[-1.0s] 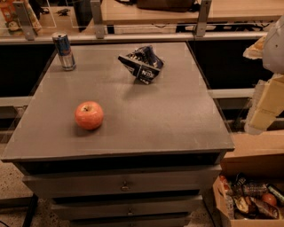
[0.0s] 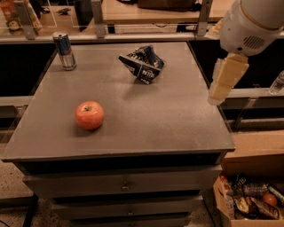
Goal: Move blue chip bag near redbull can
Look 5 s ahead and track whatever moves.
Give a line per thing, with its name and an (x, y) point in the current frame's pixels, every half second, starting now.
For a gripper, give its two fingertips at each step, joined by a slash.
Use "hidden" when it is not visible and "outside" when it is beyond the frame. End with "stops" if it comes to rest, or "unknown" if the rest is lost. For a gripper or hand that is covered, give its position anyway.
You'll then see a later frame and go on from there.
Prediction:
blue chip bag: (142, 64) (142, 64) (142, 64) (142, 64) (142, 64) (142, 65) (141, 66) (140, 68) (139, 69) (135, 66) (126, 59)
robot gripper: (214, 102)/(206, 35) (196, 89)/(191, 31) (177, 75)/(175, 27) (164, 76)/(167, 31) (151, 78)/(156, 36) (143, 80)/(148, 42) (138, 80)/(144, 49) (135, 79)/(140, 57) (135, 78)/(138, 67) (132, 75)/(134, 65) (123, 67)/(126, 58)

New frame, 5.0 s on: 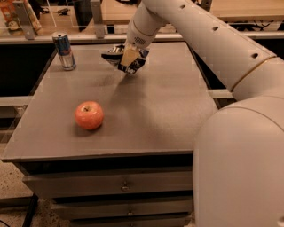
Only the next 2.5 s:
blue chip bag: (126, 59) (112, 53) (98, 47) (87, 41) (88, 49) (92, 60)
robot gripper: (123, 67)/(126, 58) (110, 61)/(113, 52) (97, 56)/(100, 47) (86, 50)/(89, 41) (86, 52)/(88, 30) (87, 57)/(88, 21)

